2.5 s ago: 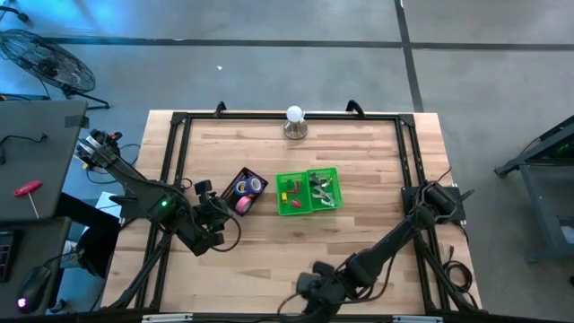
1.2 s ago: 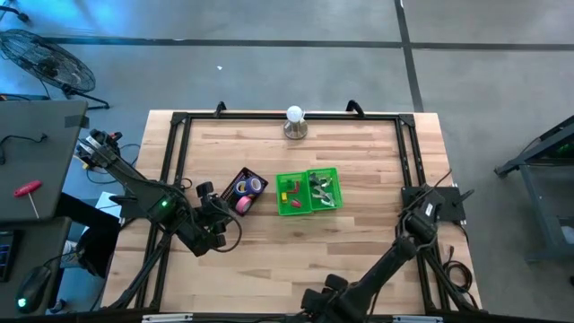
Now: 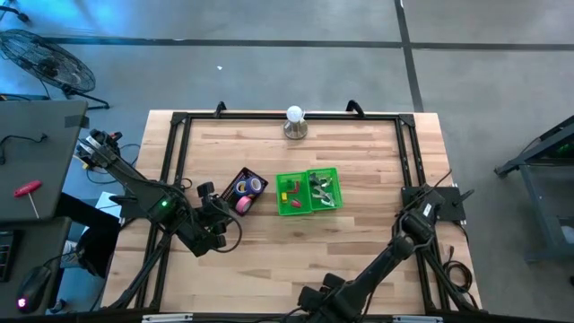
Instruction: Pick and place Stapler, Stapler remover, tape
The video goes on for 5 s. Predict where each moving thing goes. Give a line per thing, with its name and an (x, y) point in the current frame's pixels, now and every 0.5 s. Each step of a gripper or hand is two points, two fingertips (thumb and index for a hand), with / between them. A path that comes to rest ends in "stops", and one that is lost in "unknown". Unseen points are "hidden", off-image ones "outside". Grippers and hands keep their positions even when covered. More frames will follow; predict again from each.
robot's right gripper: (316, 314)/(320, 303) (315, 312)/(319, 301) (314, 310)/(319, 300) (314, 310)/(318, 300) (314, 311)/(318, 300) (314, 310)/(318, 299) (315, 307)/(317, 300) (314, 303)/(316, 300) (315, 260)/(316, 257) (300, 200)/(301, 197) (301, 190)/(303, 187)

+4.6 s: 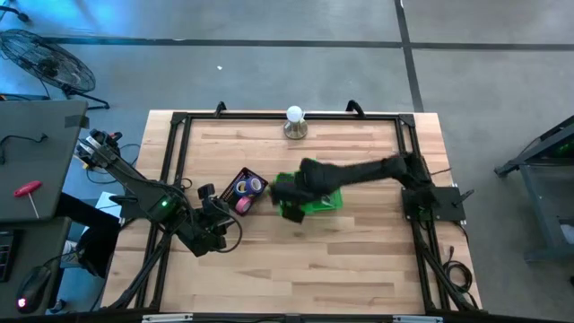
robot's left gripper: (233, 207)/(236, 220) (234, 208)/(237, 221) (234, 208)/(237, 221) (255, 200)/(256, 213) (266, 162)/(266, 175) (234, 171)/(235, 184) (228, 187)/(227, 200) (227, 202)/(224, 213) (225, 210)/(220, 222) (233, 187)/(231, 198) (232, 185)/(230, 196)
robot's right gripper: (297, 193)/(299, 190) (302, 190)/(304, 184) (293, 193)/(298, 179) (333, 208)/(333, 190) (382, 221)/(375, 202) (384, 225)/(375, 208) (371, 228)/(363, 212) (368, 223)/(360, 208) (364, 218)/(358, 203) (359, 206)/(355, 191) (359, 203)/(355, 188)

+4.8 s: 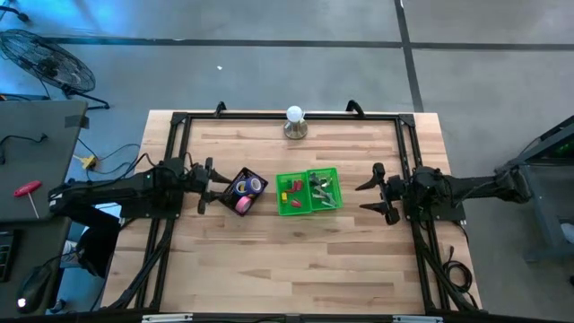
robot's left gripper: (233, 184)/(231, 195) (229, 183)/(228, 194) (226, 181)/(224, 192) (225, 185)/(223, 196) (225, 166)/(227, 175) (227, 167)/(228, 178) (227, 170)/(228, 181) (227, 170)/(228, 181) (229, 174)/(229, 185) (228, 198)/(225, 209) (227, 201)/(223, 213)

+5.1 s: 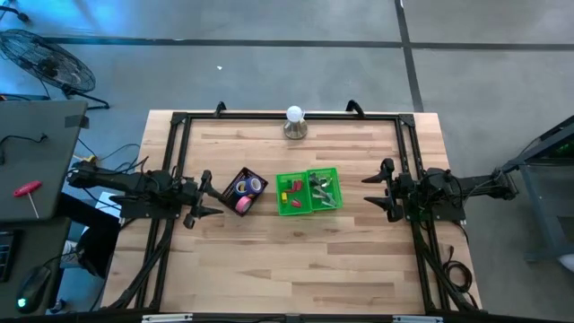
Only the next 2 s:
human hand: outside (11, 321)/(19, 310) (9, 308)/(16, 285) (11, 308)/(23, 284) (11, 308)/(23, 284)

